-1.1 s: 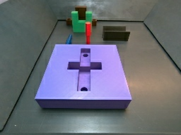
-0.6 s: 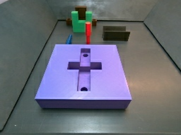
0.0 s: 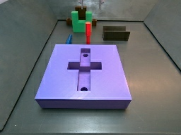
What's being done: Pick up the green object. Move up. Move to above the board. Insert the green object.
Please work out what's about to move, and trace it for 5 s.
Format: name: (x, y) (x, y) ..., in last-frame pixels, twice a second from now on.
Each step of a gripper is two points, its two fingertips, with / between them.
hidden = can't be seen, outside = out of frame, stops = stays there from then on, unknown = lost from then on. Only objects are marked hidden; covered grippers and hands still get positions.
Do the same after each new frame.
green U-shaped block: (82, 22) (82, 22) (82, 22) (83, 22) (84, 21) (84, 20) (84, 16) hidden hidden hidden hidden
gripper: (99, 8)/(83, 8) (100, 12)/(84, 12) (100, 19)/(84, 19) (94, 20)/(87, 20) (93, 20)/(86, 20) (93, 18)/(86, 18) (95, 13)/(87, 13) outside outside outside outside

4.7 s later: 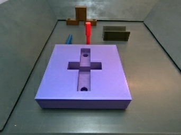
green U-shaped block: hidden hidden hidden hidden (77, 20) (80, 30) (81, 40) (82, 50) (83, 52) (84, 54) (85, 56)
gripper: outside outside outside outside (101, 18)/(85, 17) (104, 27)/(88, 28) (107, 43)/(92, 43) (103, 49)/(89, 49) (103, 52)/(89, 51) (104, 51)/(90, 51) (104, 55)/(91, 54)

